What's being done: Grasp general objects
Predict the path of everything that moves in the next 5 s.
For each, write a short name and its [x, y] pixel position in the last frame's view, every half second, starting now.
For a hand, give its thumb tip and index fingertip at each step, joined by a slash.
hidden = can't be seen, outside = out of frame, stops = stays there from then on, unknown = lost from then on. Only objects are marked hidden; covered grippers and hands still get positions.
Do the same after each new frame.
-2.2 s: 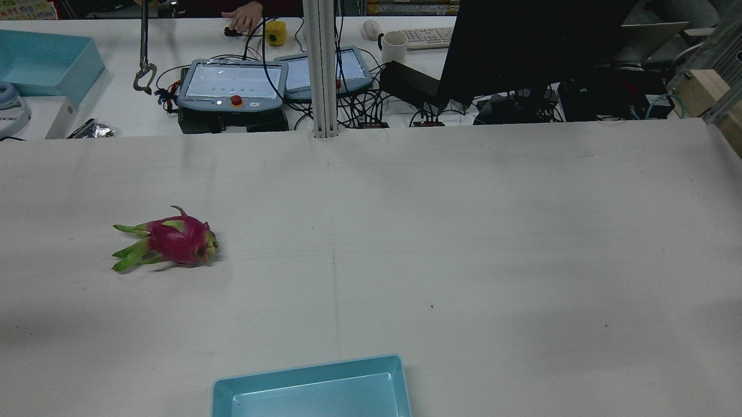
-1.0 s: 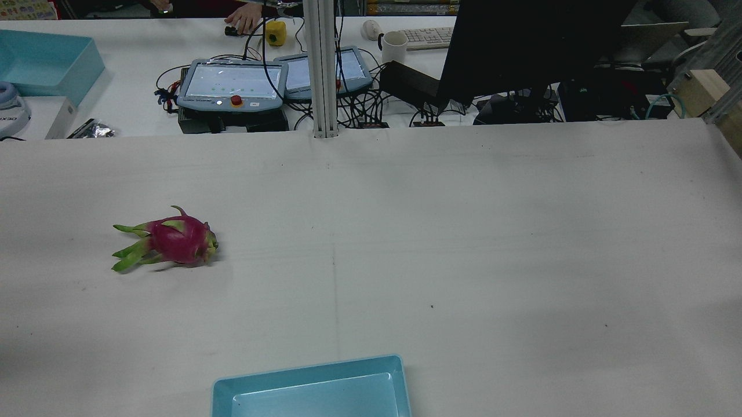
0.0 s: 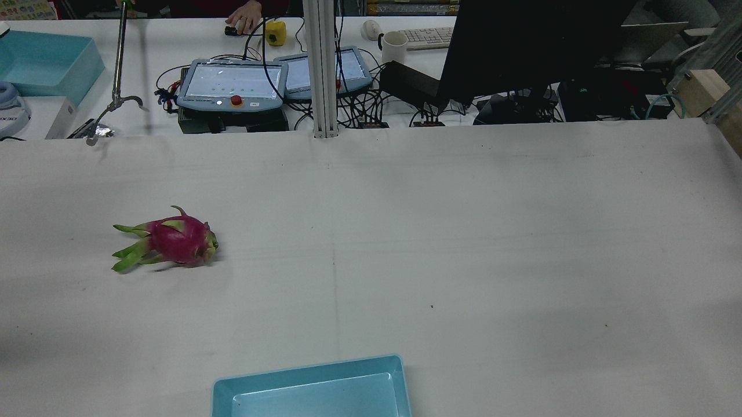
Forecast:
metal reacher tool with green handle: [119, 70] [56, 48] [49, 56] [51, 67] stops
white five-fingered robot hand: outside outside outside outside outside outside [81, 187]/[136, 86] [130, 230]/[169, 127] [166, 245]/[191, 145] [194, 251]/[206, 154] [194, 254]/[204, 158]
human hand on the left: [130, 2]/[124, 8] outside [121, 2]/[112, 10] [129, 5]/[120, 13] [154, 14]/[145, 20] [179, 23]/[171, 27] [193, 28]/[185, 31] stops

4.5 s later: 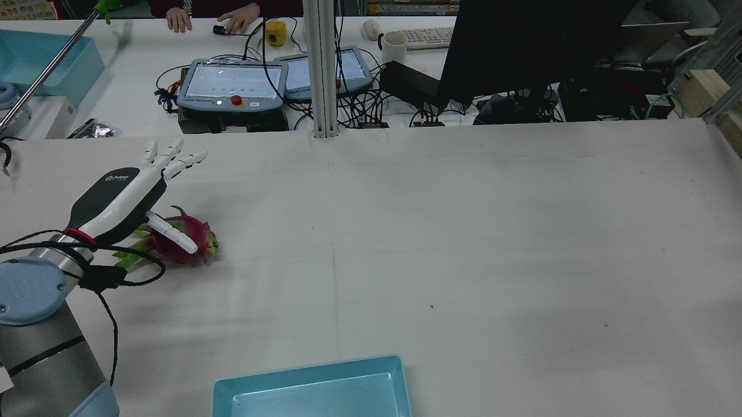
pink dragon fruit: [173, 240] [173, 240] [173, 240] [173, 240] [173, 240] [173, 240] [173, 240] [173, 240] [175, 241] [175, 245] [171, 255]
white five-fingered robot hand: [194, 250]/[206, 154] [194, 254]/[204, 158] [194, 257]/[202, 161] [196, 266]/[204, 170] [198, 273]/[205, 181] [198, 271]/[205, 197] [198, 271]/[206, 186] [198, 274]/[206, 185] [200, 276]/[208, 192] [204, 270]/[196, 214] [205, 259]/[181, 228]
human hand on the left: [190, 27]/[183, 32] [194, 28]/[186, 33] [198, 30]/[189, 34] [204, 17]/[197, 31] stops

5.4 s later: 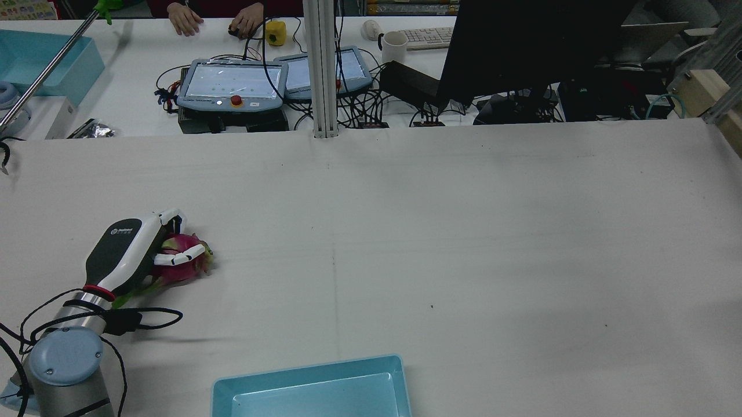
pink dragon fruit: [170, 261] [170, 263] [175, 274] [180, 272] [181, 271] [181, 271] [181, 271] [181, 271] [181, 272] [184, 274] [188, 270]
white five-fingered robot hand: [203, 248]/[177, 234] [188, 246]/[175, 237] [182, 225]/[168, 223] [175, 195]/[158, 200] [178, 198]/[160, 186] [204, 255]/[217, 204] [209, 277]/[231, 174] [183, 284]/[208, 173] [154, 305]/[183, 190] [161, 317]/[198, 203] [194, 302]/[232, 195]
human hand on the right: [228, 25]/[234, 32] [228, 25]/[234, 32] [230, 23]/[238, 32] [234, 25]/[238, 32] [252, 10]/[260, 16] [235, 5]/[233, 13] [234, 10]/[230, 21] [231, 20]/[235, 29] [227, 25]/[232, 32] stops

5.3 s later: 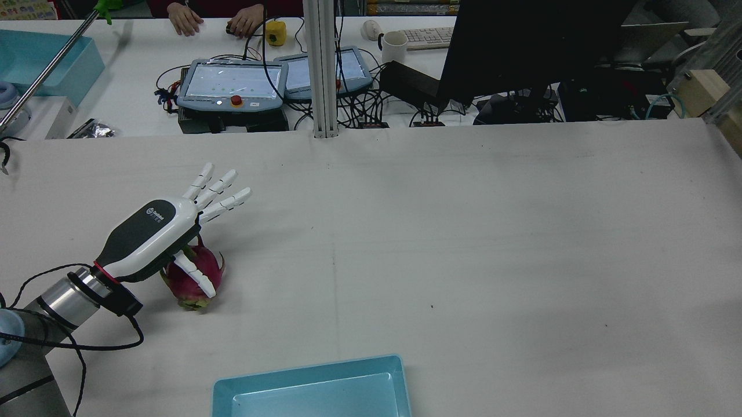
pink dragon fruit: [191, 269] [184, 269] [177, 270] [172, 271] [170, 273] [168, 275] [160, 275] stops
white five-fingered robot hand: [212, 294]/[250, 190] [199, 300]/[237, 196] [185, 305]/[224, 201] [170, 312]/[210, 207] [152, 318]/[194, 212] [128, 329]/[173, 220] [99, 342]/[146, 229] [96, 334]/[143, 218] [143, 320]/[191, 213] [154, 313]/[201, 212] [154, 316]/[200, 216]

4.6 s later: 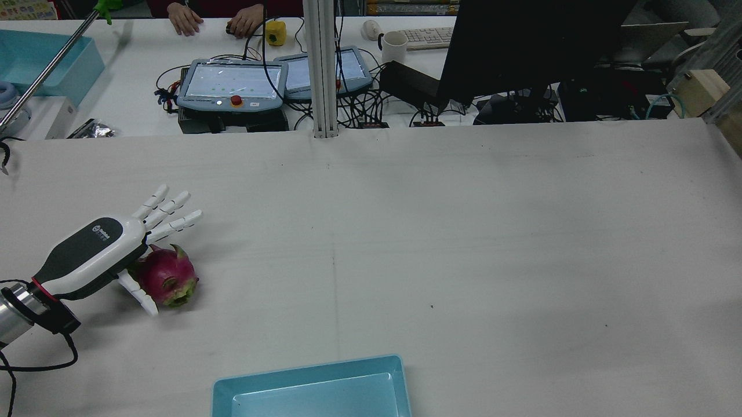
pink dragon fruit: [160, 275] [160, 275] [160, 275] [161, 276] [163, 278] [165, 279] [170, 280] [171, 281] [172, 282] [165, 254] [114, 196]
white five-fingered robot hand: [155, 313]/[202, 212] [154, 317]/[200, 216] [152, 321]/[198, 221] [157, 324]/[203, 225] [162, 327]/[209, 228] [167, 330]/[215, 232] [173, 332]/[220, 232] [179, 324]/[211, 247] [186, 316]/[202, 262] [181, 284]/[193, 238] [130, 211]/[146, 172]

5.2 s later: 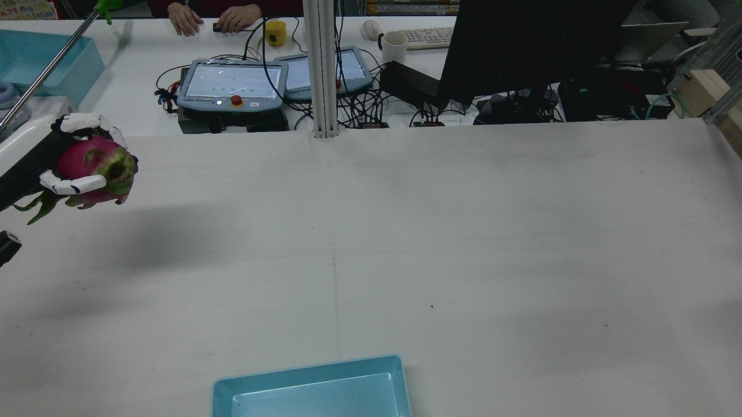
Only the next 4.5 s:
pink dragon fruit: [89, 173] [46, 155] [3, 138] [62, 174] [130, 215] [190, 261] [240, 368] [259, 406] [304, 411] [341, 414]
white five-fingered robot hand: [104, 181]/[123, 144] [54, 163]/[80, 139] [4, 146]/[38, 135] [50, 184]/[100, 164] [105, 225]/[169, 196] [157, 279]/[235, 238] [204, 413]/[286, 341] [214, 416]/[307, 396] [262, 416]/[356, 405] [300, 416]/[395, 411]

